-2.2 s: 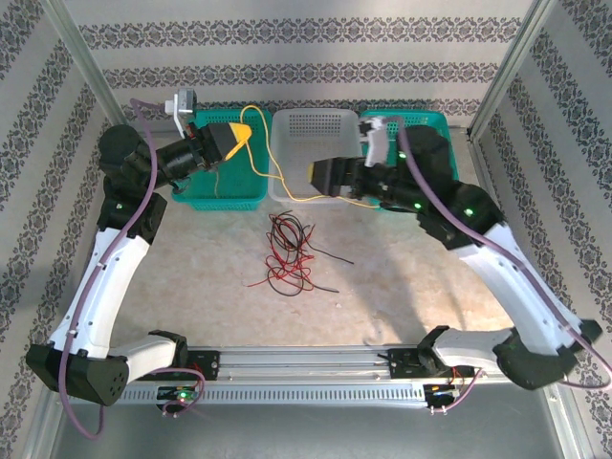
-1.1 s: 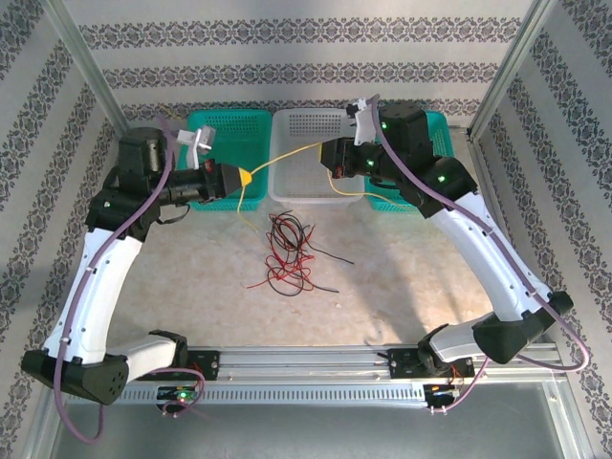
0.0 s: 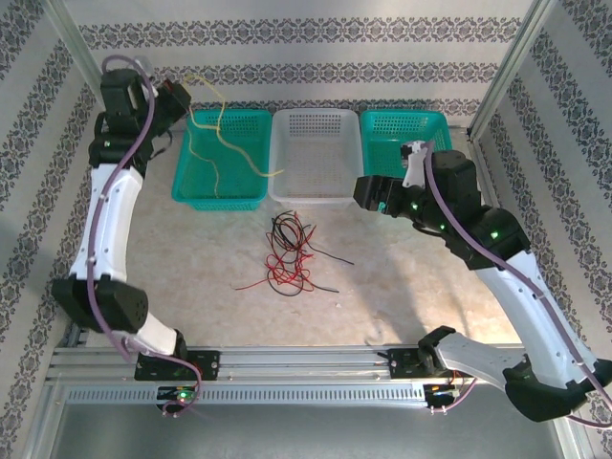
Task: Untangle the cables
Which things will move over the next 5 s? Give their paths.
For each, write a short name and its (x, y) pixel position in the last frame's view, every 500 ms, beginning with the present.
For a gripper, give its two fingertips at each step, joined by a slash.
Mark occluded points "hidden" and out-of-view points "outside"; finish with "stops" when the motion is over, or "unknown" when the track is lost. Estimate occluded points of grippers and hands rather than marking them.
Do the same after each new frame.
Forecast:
yellow cable: (220, 132) (221, 145) (222, 157) (221, 162) (220, 166) stops
short red cable: (293, 249) (293, 249) (293, 249) (293, 249) (293, 249) (293, 249) (294, 252) (303, 258) (315, 231) (319, 213) (323, 196)
red cable: (285, 269) (285, 269) (285, 269) (285, 269) (285, 269) (285, 269) (286, 272) (293, 281) (305, 267) (310, 257) (315, 247)
red cable: (290, 260) (290, 260) (290, 260) (290, 260) (290, 260) (290, 260) (291, 263) (299, 273) (311, 262) (316, 255) (320, 247)
short black cable: (295, 244) (295, 244) (295, 244) (295, 244) (295, 244) (295, 244) (296, 245) (306, 250) (316, 248) (322, 250) (328, 253)
long black cable: (292, 256) (292, 256) (292, 256) (292, 256) (292, 256) (292, 256) (293, 257) (298, 263) (305, 267) (312, 267) (320, 268)
robot's left gripper: (184, 93)/(184, 93) (175, 80)/(175, 80) (194, 149)/(194, 149) (186, 155)/(205, 134) (208, 142)/(226, 131) (233, 228)/(241, 225) (233, 236)/(241, 234) (248, 237)/(254, 235) (289, 220)/(301, 221) (310, 216)/(322, 220) (321, 202)/(321, 202)
robot's right gripper: (357, 185)/(383, 188) (363, 196)/(389, 200) (357, 191)/(384, 195) (353, 192)/(379, 196) (329, 225)/(354, 225) (297, 238)/(319, 237) (297, 227)/(302, 226) (320, 253)/(321, 253) (319, 200)/(319, 200) (323, 179)/(324, 179) (324, 173)/(339, 173)

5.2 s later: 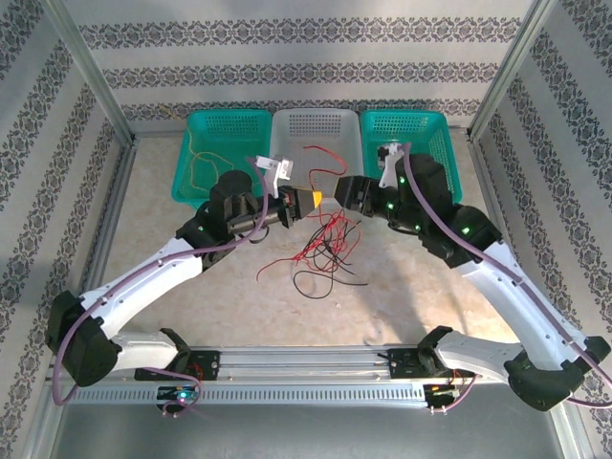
short red cable: (324, 189) (307, 188) (290, 187) (287, 188) (293, 190) (324, 176) (371, 151) (406, 135) (396, 154) stops
red cable: (318, 243) (325, 260) (332, 277) (335, 284) (335, 284) (335, 284) (335, 284) (335, 284) (335, 284) (333, 274) (331, 264)
red cable: (322, 244) (323, 257) (323, 270) (323, 275) (323, 275) (323, 275) (323, 275) (323, 275) (323, 275) (320, 274) (318, 272)
short black cable: (331, 253) (325, 259) (320, 265) (318, 268) stops
long black cable: (323, 268) (320, 271) (316, 275) stops
robot's left gripper: (320, 195)/(320, 195) (318, 186)/(318, 186) (300, 161)/(300, 161) (294, 160)/(294, 160) (305, 159)/(305, 159) (307, 158)/(307, 158) (252, 167)/(276, 162) (228, 187)/(257, 183) (231, 201)/(255, 198) (252, 222)/(269, 218) (270, 221)/(286, 218)
robot's right gripper: (336, 186)/(355, 190) (328, 234)/(339, 238) (350, 236)/(368, 243) (337, 186)/(364, 181) (306, 201)/(322, 194) (310, 193)/(311, 192) (374, 147)/(375, 147) (422, 126)/(422, 126) (412, 139)/(426, 147) (355, 251)/(371, 254) (358, 261)/(358, 262)

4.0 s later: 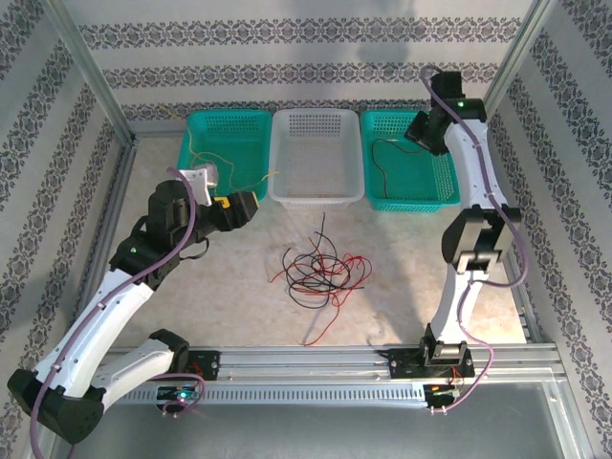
red cable: (335, 284) (333, 274) (331, 264) (331, 248) (334, 212) (324, 212) (314, 211) (306, 200) (303, 198) (297, 195) (300, 203)
red cable: (323, 275) (320, 274) (318, 272) (315, 267) (315, 248) (313, 247) (312, 246) (311, 242) (308, 242) (337, 241) (344, 240)
short black cable: (318, 268) (316, 268) (315, 268) (314, 266) (310, 257) (309, 256) (309, 254) (308, 251) (308, 249) (321, 251) (319, 251)
robot's left gripper: (231, 201)/(255, 198) (251, 221)/(268, 218) (270, 221)/(286, 218) (296, 221)/(316, 224) (303, 191)/(324, 202) (287, 182)/(308, 200) (314, 187)/(316, 188) (300, 174)/(300, 174) (298, 164)/(298, 164) (261, 156)/(261, 156) (196, 183)/(197, 183)
robot's right gripper: (413, 138)/(427, 146) (355, 249)/(371, 252) (358, 262)/(359, 262) (336, 215)/(337, 215) (341, 182)/(341, 182) (337, 182)/(337, 182) (321, 191)/(322, 191) (345, 201)/(367, 198) (315, 205)/(335, 205) (360, 212)/(360, 212) (373, 214)/(374, 214)

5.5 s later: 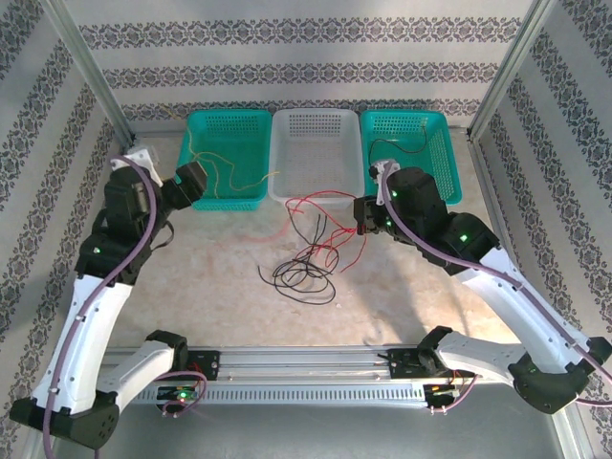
red cable: (308, 219) (305, 222) (303, 225) (300, 228) (303, 222) (301, 206) (302, 203) (304, 208) (303, 205) (300, 209) (294, 206)
red cable: (338, 240) (336, 240) (334, 241) (333, 241) (332, 236) (346, 244) (356, 252) stops
robot's left gripper: (164, 180)/(195, 168) (251, 157)/(270, 165) (316, 181)/(324, 190) (314, 196)/(317, 199) (308, 188)/(308, 188) (299, 166)/(299, 166) (300, 163)/(300, 163) (302, 164)/(302, 164) (302, 166)/(302, 166) stops
robot's right gripper: (356, 204)/(357, 204) (347, 199)/(347, 199) (340, 197)/(341, 197) (338, 197)/(339, 197) (336, 209)/(345, 207) (356, 250)/(371, 251) (340, 193)/(362, 192) (325, 195)/(342, 193) (315, 185)/(336, 182) (315, 181)/(337, 178) (330, 188)/(338, 188)

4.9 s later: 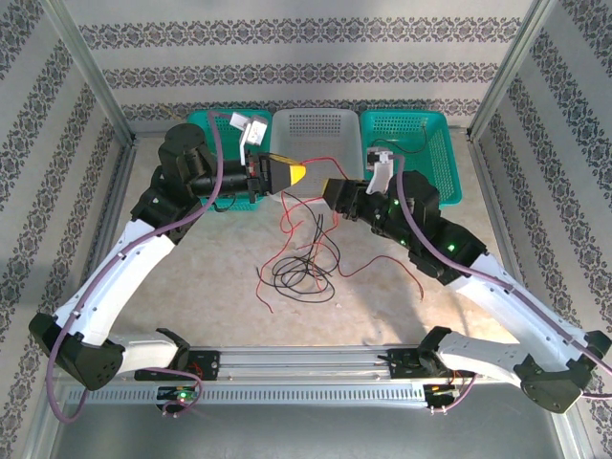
red cable: (298, 212) (276, 183) (281, 142) (294, 149) (307, 156) stops
red cable: (353, 256) (366, 253) stops
robot's left gripper: (303, 170)/(303, 170) (266, 145)/(266, 145) (266, 96)/(266, 97) (273, 53)/(273, 53) (283, 116)/(304, 102) (262, 110)/(290, 102) (236, 188)/(262, 187) (241, 198)/(264, 195) (233, 201)/(256, 197) (224, 211)/(246, 206) (227, 209)/(249, 204)
robot's right gripper: (324, 183)/(335, 183) (368, 221)/(369, 221) (367, 233)/(376, 236) (374, 237)/(385, 241) (369, 230)/(384, 234) (381, 228)/(403, 237) (378, 216)/(400, 223) (326, 203)/(347, 202) (303, 154)/(321, 152) (305, 165)/(322, 162) (320, 182)/(326, 181)

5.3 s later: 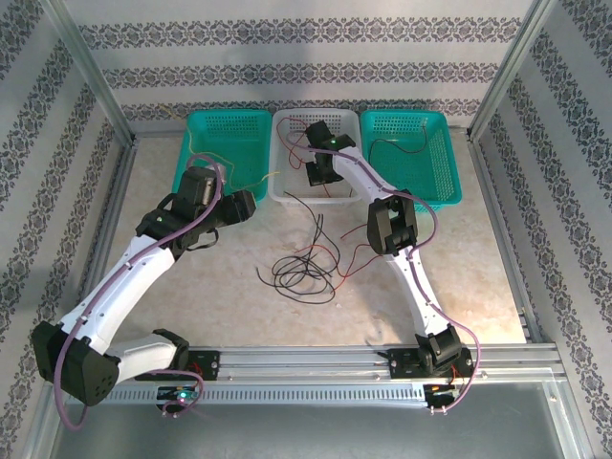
red cable: (304, 157) (321, 104) (410, 127) (386, 153) stops
red cable: (366, 252) (366, 252) (366, 252) (366, 252) (366, 252) (366, 252) (365, 252) (356, 251) (334, 251) stops
short black cable: (311, 244) (311, 244) (311, 244) (311, 244) (311, 244) (311, 244) (310, 243) (311, 211) (312, 135) (300, 117) (298, 133)
robot's left gripper: (227, 207)/(249, 202) (240, 201)/(260, 196) (253, 202)/(269, 197) (249, 199)/(268, 194) (256, 207)/(274, 202) (284, 229)/(304, 228) (309, 224)/(319, 222) (310, 205)/(310, 205) (296, 97)/(297, 97) (292, 58)/(292, 58) (292, 117)/(313, 111)
robot's right gripper: (323, 180)/(323, 180) (338, 110)/(339, 110) (413, 115)/(413, 116) (405, 137)/(420, 140) (354, 207)/(371, 207) (355, 263)/(371, 267) (372, 259)/(388, 266) (384, 256)/(399, 264) (381, 239)/(396, 245) stops

